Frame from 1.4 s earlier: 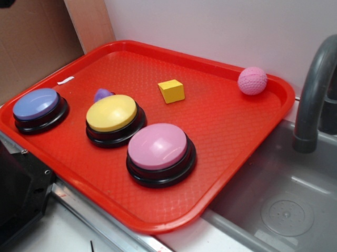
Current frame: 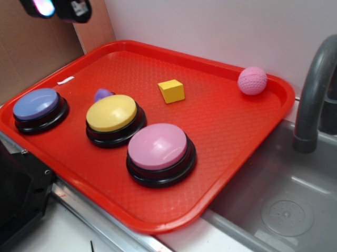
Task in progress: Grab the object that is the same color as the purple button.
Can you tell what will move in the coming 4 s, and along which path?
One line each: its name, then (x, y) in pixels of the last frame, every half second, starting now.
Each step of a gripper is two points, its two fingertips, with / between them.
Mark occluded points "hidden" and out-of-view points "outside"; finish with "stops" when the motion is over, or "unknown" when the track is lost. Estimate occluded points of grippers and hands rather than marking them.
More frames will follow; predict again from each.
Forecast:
small purple toy: (104, 98) (104, 98) (104, 98) (104, 98) (104, 98) (103, 98) (95, 84) (81, 49) (67, 15)
robot's right gripper: (54, 21)/(84, 23) (47, 54)/(87, 51) (47, 54)/(87, 51) (64, 81)/(104, 81) (77, 90)/(114, 87) (85, 100)/(121, 96) (95, 105)/(121, 102) (89, 97)/(113, 94) (66, 19)/(91, 16)

